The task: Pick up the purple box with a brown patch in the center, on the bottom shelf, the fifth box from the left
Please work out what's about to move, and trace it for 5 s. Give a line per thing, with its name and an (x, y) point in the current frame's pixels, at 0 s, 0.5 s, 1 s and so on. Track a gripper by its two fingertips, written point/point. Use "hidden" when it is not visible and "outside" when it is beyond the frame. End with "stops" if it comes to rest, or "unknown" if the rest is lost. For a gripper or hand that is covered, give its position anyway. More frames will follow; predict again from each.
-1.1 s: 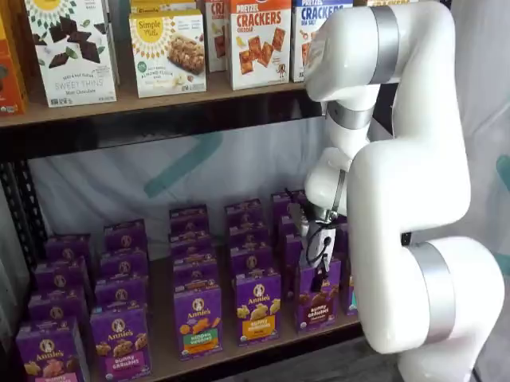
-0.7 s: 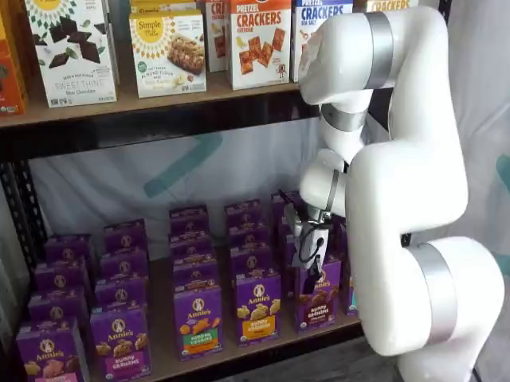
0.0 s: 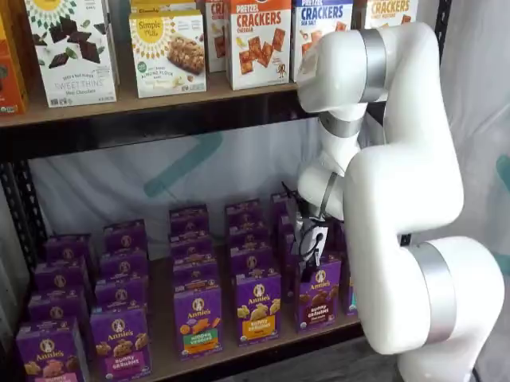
robot gripper: (305, 282)/(301, 262) (308, 285)/(304, 263) (312, 288)/(308, 267) (314, 290)/(308, 270) (313, 289)/(309, 273) (312, 288)/(309, 275) (312, 287)/(309, 277) (312, 287)/(309, 277) (312, 289)/(309, 279) (312, 292)/(310, 281) (314, 294)/(311, 283)

